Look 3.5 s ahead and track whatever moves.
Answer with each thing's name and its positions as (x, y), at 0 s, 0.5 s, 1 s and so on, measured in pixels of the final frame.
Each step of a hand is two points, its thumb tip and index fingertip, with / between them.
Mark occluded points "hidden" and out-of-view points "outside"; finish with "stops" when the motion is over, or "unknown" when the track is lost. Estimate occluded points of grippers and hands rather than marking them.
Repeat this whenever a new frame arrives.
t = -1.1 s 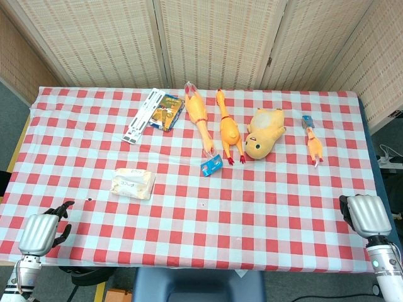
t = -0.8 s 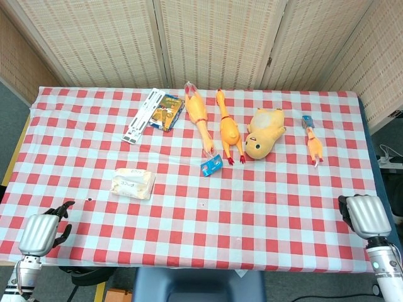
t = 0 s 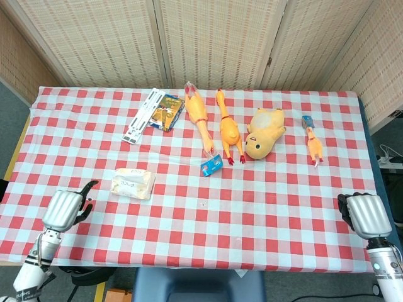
white tissue sheet: hidden hidden hidden (127, 173) (124, 177) (128, 182) (123, 184) (93, 193)
left hand: (91, 205)/(98, 182) (112, 192)/(119, 171) (119, 186)/(124, 170) (116, 180)/(118, 170) (113, 184)/(115, 175) (116, 188)/(119, 182) (107, 188)/(110, 183) (69, 195)/(71, 188)

